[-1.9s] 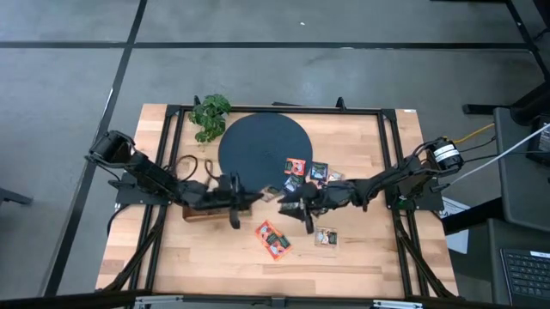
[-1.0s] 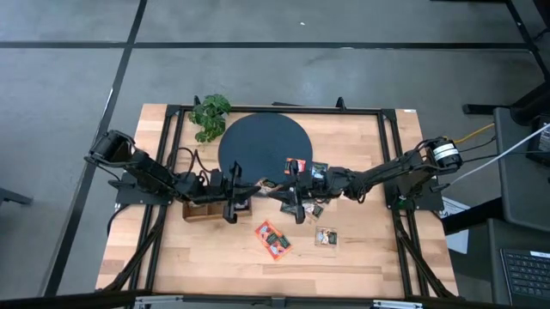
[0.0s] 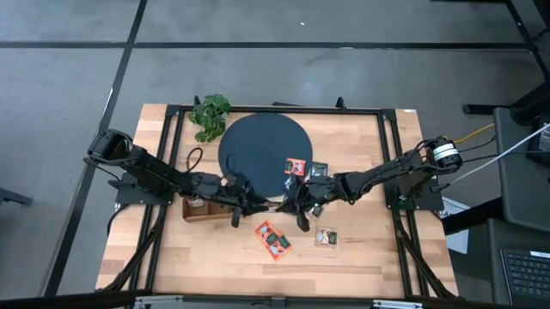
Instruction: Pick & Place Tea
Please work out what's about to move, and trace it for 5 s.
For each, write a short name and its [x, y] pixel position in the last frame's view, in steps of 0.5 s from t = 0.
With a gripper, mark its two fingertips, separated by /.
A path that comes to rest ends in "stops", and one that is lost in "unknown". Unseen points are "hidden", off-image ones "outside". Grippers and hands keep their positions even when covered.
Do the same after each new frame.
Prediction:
beige tea bag: [273, 204] [274, 208] [272, 210] [265, 211] [232, 212] [206, 211] [196, 205] stops
robot's left gripper: [271, 203]/[270, 208] [276, 204]/[276, 209] [276, 205]/[276, 206] [266, 205]/[266, 205] [229, 212]/[229, 212] [206, 208]/[206, 208] [193, 203]/[193, 203] [194, 198]/[194, 198] [195, 199]/[195, 199] stops
robot's right gripper: [276, 210]/[276, 210] [277, 211]/[277, 211] [277, 211]/[277, 211] [284, 213]/[284, 208] [283, 211]/[284, 205] [282, 208]/[283, 202] [281, 207]/[282, 202] stops

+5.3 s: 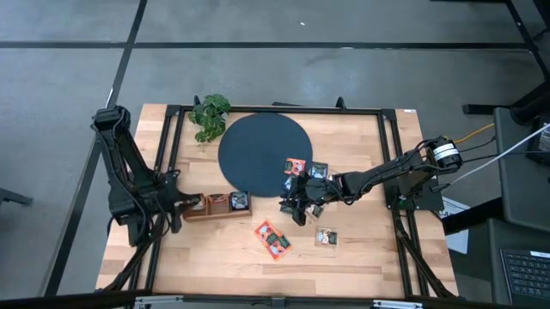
robot's left gripper: [198, 198]/[199, 203] [223, 211]/[224, 216] [263, 216]/[263, 221] [267, 236]/[267, 240] [264, 236]/[264, 240] [257, 235]/[257, 235] [259, 234]/[259, 234] [263, 230]/[263, 230] [268, 227]/[268, 227] stops
robot's right gripper: [279, 203]/[281, 198] [281, 204]/[282, 198] [298, 216]/[299, 211] [296, 231]/[298, 226] [292, 232]/[293, 226] [292, 232]/[293, 226] [290, 232]/[291, 226] [288, 229]/[290, 224] [288, 232]/[292, 225] [283, 234]/[286, 228] [285, 230]/[285, 230]

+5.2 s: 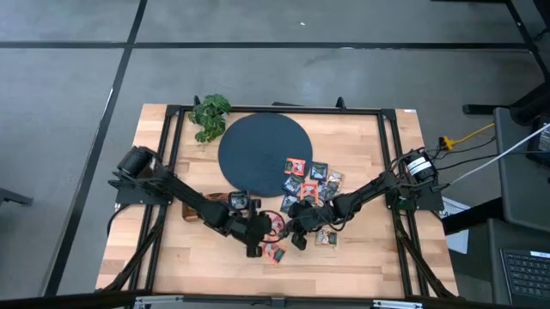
orange tea bag: [274, 224] [272, 221] [271, 223] [271, 215] [271, 203] [267, 195] [266, 195] [267, 201] [267, 218] [268, 229] [270, 233]
robot's left gripper: [271, 228]/[271, 230] [267, 215]/[270, 223] [270, 215]/[272, 223] [269, 216]/[269, 216] [266, 200]/[266, 200] [257, 192]/[257, 193] [258, 192]/[258, 193] [260, 194]/[260, 195] [265, 214]/[265, 217] [266, 224]/[266, 227] [265, 223]/[264, 225]
robot's right gripper: [285, 229]/[285, 229] [279, 225]/[279, 225] [276, 224]/[276, 224] [279, 224]/[280, 220] [272, 226]/[273, 218] [263, 207]/[263, 197] [260, 206]/[260, 196] [258, 204]/[258, 203] [262, 222]/[262, 222] [271, 234]/[271, 234] [273, 238]/[273, 238]

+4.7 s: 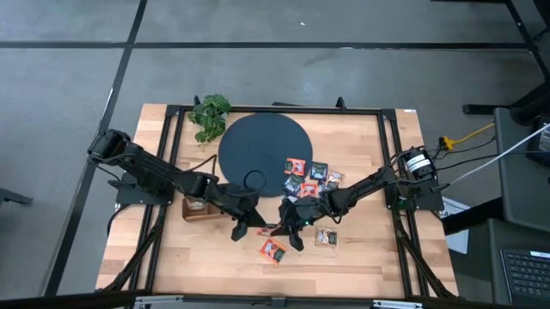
orange tea bag: [268, 230] [269, 231] [267, 228] [263, 227] [261, 224] [244, 216] [224, 206] [215, 197] [216, 198] stops
robot's left gripper: [266, 223]/[265, 226] [264, 224]/[263, 227] [266, 218]/[265, 226] [267, 216]/[266, 223] [267, 219]/[267, 219] [249, 210]/[249, 210] [225, 203]/[225, 203] [216, 195]/[216, 195] [216, 194]/[216, 194] [218, 193]/[218, 194] [218, 192]/[219, 197]
robot's right gripper: [271, 235]/[271, 235] [272, 237]/[272, 236] [271, 232]/[271, 231] [266, 230]/[266, 230] [267, 228]/[267, 225] [272, 230]/[272, 223] [271, 226]/[271, 219] [270, 221]/[271, 214] stops

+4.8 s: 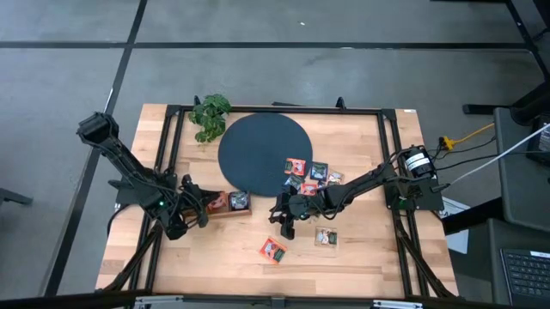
orange tea bag: [273, 251] [273, 251] [273, 251] [273, 251] [274, 251] [275, 250] [276, 245] [278, 243] [276, 245] [271, 245] [268, 239]
robot's left gripper: [218, 193]/[219, 196] [227, 201]/[228, 206] [244, 219]/[244, 223] [258, 242]/[258, 243] [264, 252]/[264, 253] [263, 253]/[263, 253] [268, 246]/[268, 246] [270, 245]/[270, 245] [274, 243]/[274, 246] [274, 241]/[274, 249] [273, 247]/[273, 247]
robot's right gripper: [269, 219]/[270, 212] [271, 220]/[272, 213] [275, 231]/[276, 224] [283, 246]/[283, 239] [287, 256]/[288, 249] [289, 256]/[291, 250] [286, 253]/[288, 247] [283, 246]/[284, 243] [287, 245]/[287, 245] [276, 248]/[276, 248] [278, 245]/[278, 243]

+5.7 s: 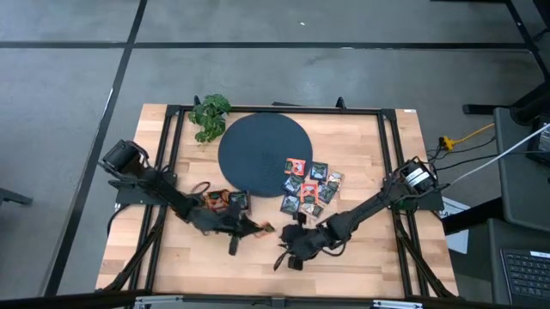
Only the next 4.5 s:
orange tea bag: [264, 229] [257, 225] [251, 221] [255, 221] [263, 225] [267, 229] [271, 233] [271, 234] [267, 231] [258, 223]
robot's left gripper: [264, 230]/[264, 230] [254, 218]/[254, 218] [249, 223]/[249, 223] [251, 213]/[251, 213] [257, 212]/[257, 219] [265, 226]/[263, 231] [267, 232]/[266, 237] [266, 231]/[265, 236] [266, 233]/[266, 233] [256, 224]/[256, 224]
robot's right gripper: [280, 246]/[281, 239] [253, 235]/[254, 228] [252, 224]/[252, 216] [254, 223]/[254, 223] [266, 229]/[266, 229] [275, 235]/[275, 235] [278, 238]/[278, 237] [279, 239]/[279, 239] [279, 239]/[279, 238] [282, 233]/[282, 225]

